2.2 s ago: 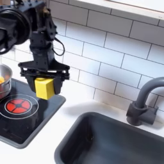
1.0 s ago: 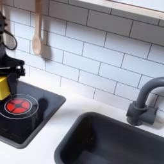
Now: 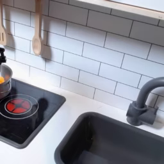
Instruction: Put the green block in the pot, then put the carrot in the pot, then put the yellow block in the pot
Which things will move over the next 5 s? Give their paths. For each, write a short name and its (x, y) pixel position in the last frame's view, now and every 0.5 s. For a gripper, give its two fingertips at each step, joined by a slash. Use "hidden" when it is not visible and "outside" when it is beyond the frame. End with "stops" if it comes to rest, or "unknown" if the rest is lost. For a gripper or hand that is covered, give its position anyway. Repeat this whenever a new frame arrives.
gripper: outside outside/(3, 68) outside/(6, 60) outside outside outside outside outside outside outside/(6, 65) outside/(11, 66)

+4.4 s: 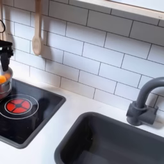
gripper: outside/(5, 64) outside/(12, 67) outside/(10, 67) outside/(8, 67) outside/(8, 80) outside outside outside outside outside outside

